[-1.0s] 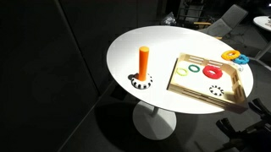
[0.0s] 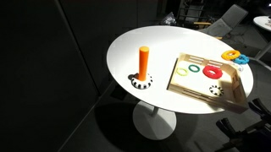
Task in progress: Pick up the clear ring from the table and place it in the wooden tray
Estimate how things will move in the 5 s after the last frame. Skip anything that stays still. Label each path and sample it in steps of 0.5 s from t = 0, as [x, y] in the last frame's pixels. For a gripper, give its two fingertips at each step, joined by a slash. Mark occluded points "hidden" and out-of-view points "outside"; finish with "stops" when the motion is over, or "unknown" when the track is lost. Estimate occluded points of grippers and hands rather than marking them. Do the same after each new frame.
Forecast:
gripper: outside outside outside outside outside/[264, 29] outside/[262, 30] outside/[257, 35] [267, 48]/[245, 47] [252, 54]/[232, 53] [243, 59]/[225, 56] [238, 63]/[221, 60]

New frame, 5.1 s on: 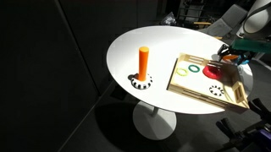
clear ring: [236, 68] [236, 68] [234, 64] [231, 60] [225, 54] [217, 53] [213, 59] [213, 70] [210, 77] stops
gripper: [237, 64]/[220, 61] [234, 68]/[217, 64] [229, 67]/[218, 64] [227, 61]/[222, 60] [222, 52]/[217, 51] [211, 51]/[207, 49] [207, 59]/[202, 58] [211, 69]/[206, 68] [219, 73]/[205, 72] [228, 69]/[210, 69] [246, 57]/[228, 60]

